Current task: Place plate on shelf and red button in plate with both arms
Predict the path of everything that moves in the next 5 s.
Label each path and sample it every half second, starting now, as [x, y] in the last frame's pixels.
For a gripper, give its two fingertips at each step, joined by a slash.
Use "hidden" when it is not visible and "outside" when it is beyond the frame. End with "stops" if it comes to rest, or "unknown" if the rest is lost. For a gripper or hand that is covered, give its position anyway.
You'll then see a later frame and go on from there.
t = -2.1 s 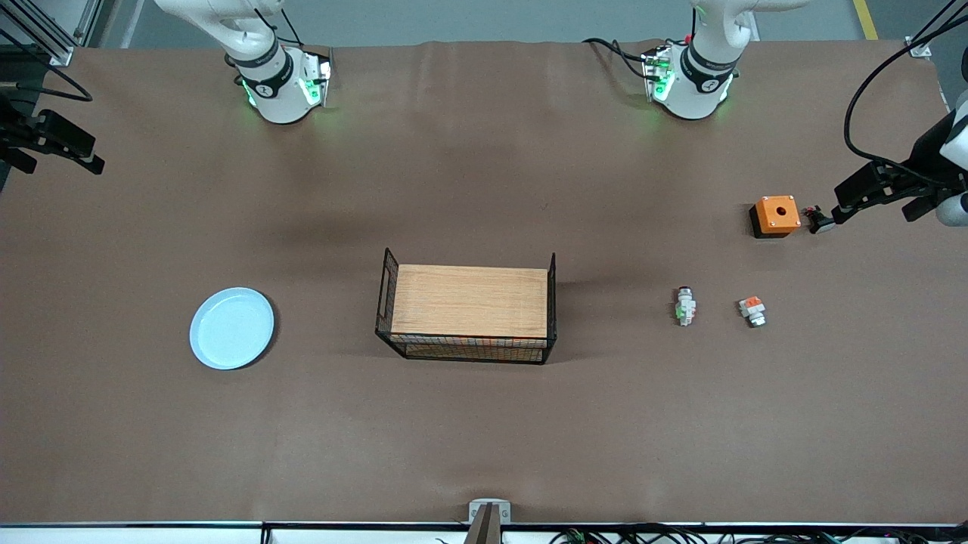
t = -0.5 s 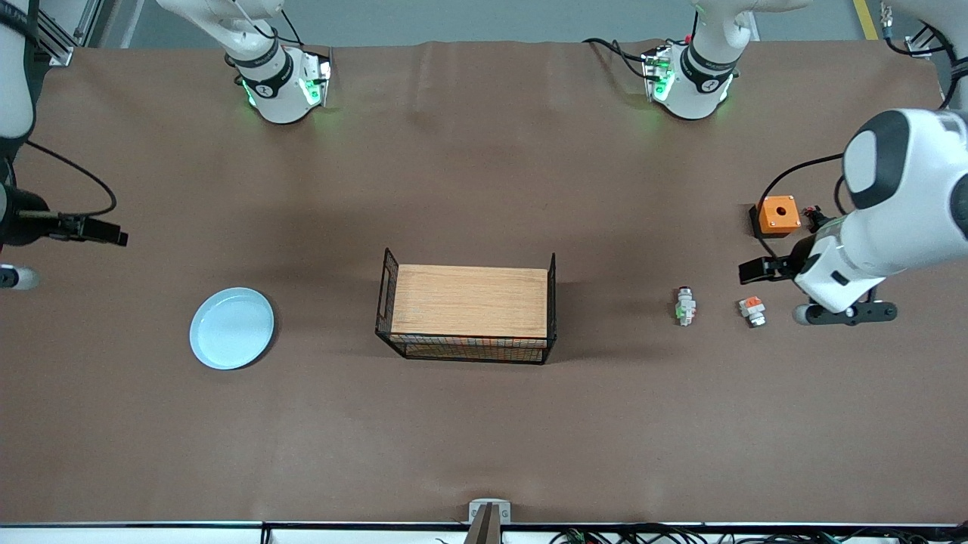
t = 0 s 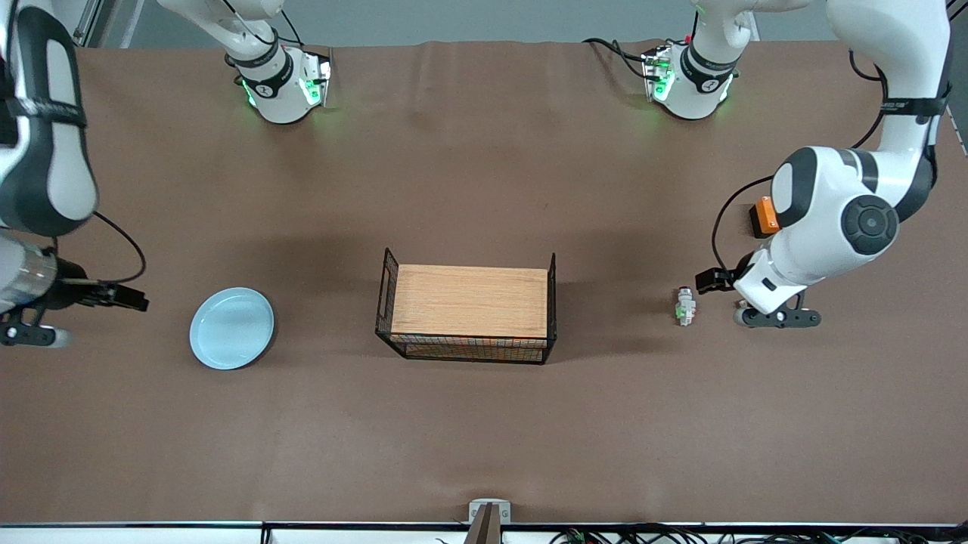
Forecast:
light blue plate: [231, 328] [231, 328] [231, 328] [231, 328] [231, 328] [230, 328] [224, 320] [212, 278] [266, 224] [365, 211] [444, 219]
red button with white and green body: [685, 305] [685, 305] [685, 305] [685, 305] [686, 306] [693, 307] [712, 305] [737, 286] [729, 252] [683, 232] [661, 227]
robot's left gripper: [701, 290]/[745, 292] [682, 292]/[723, 297] [669, 306]/[707, 312] [669, 310]/[698, 314] [676, 312]/[689, 314] [685, 315]/[699, 316] [703, 313]/[718, 315] [729, 295]/[746, 295] [719, 264]/[737, 261] [670, 243]/[687, 236] [657, 245]/[670, 233]
robot's right gripper: [95, 301]/[143, 306] [142, 328]/[183, 330] [159, 334]/[196, 334] [170, 330]/[206, 331] [180, 328]/[206, 328] [193, 328]/[195, 328] [184, 323]/[185, 323] [164, 263]/[165, 263] [227, 185]/[228, 186] [352, 159]/[353, 160] [439, 173]/[439, 174]

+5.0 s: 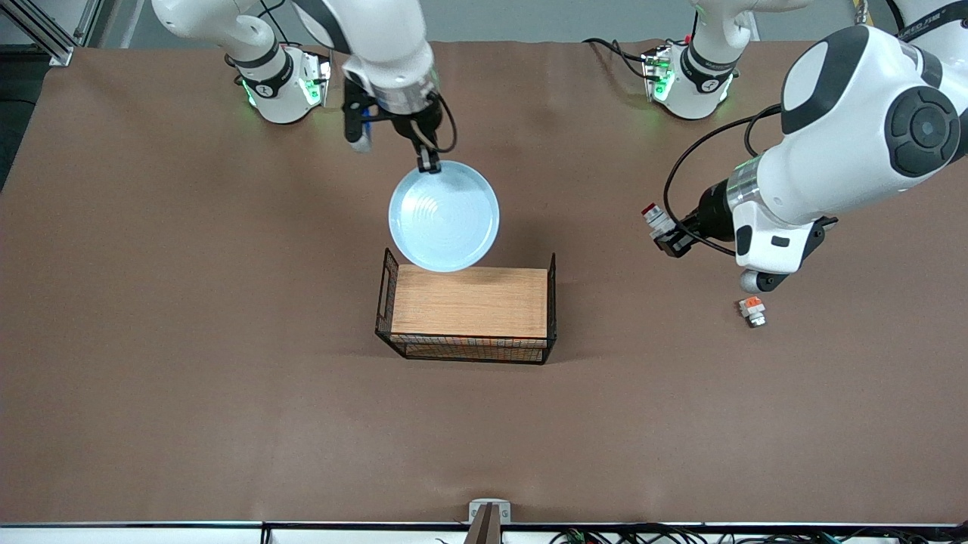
light blue plate: [443, 216] [456, 251] [467, 281] [464, 288] stops
red button with white and green body: [664, 227] [631, 232] [602, 238] [595, 251] [591, 251] [588, 251] [560, 248] [526, 251] [487, 265] [470, 274] [467, 285]
robot's left gripper: [658, 244]/[672, 232] [633, 249]/[643, 234] [602, 258]/[608, 242] [599, 270]/[605, 253] [595, 269]/[601, 252] [594, 269]/[600, 252] [585, 265]/[590, 248] [532, 264]/[534, 246] [490, 280]/[490, 264] [478, 285]/[478, 270] [473, 296]/[473, 282]
robot's right gripper: [435, 169]/[435, 171] [462, 217]/[462, 219] [466, 236]/[466, 238] [464, 244]/[464, 245] [459, 247]/[459, 257] [464, 237]/[462, 276] [421, 240]/[426, 286] [278, 230]/[315, 268] [115, 225]/[170, 241] [11, 228]/[74, 233] [9, 226]/[74, 231]

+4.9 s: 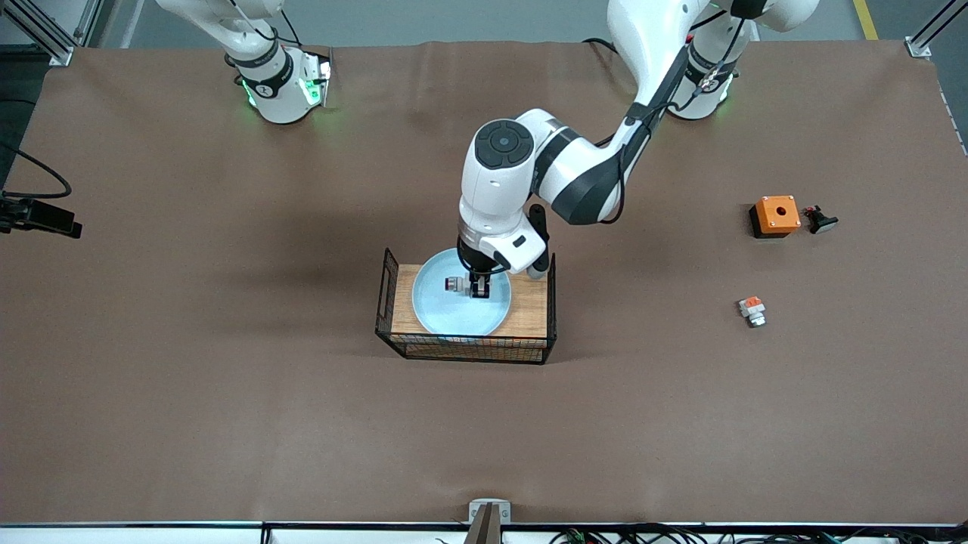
robot's left gripper: [475, 295]/[475, 280] [470, 300]/[471, 285] [467, 304]/[468, 281] [473, 316]/[474, 273] [519, 296]/[539, 252] [624, 277]/[657, 242] [716, 259]/[757, 236] [795, 258]/[844, 243] [823, 257]/[876, 246] [827, 258]/[881, 247] [834, 255]/[888, 245]
robot's right gripper: [13, 226]/[77, 231] [8, 218]/[74, 223] [11, 196]/[77, 198] [14, 177]/[81, 177] [24, 169]/[91, 168] [22, 152]/[90, 151] [32, 163]/[100, 160] [43, 160]/[108, 155] [31, 156]/[96, 153] stops

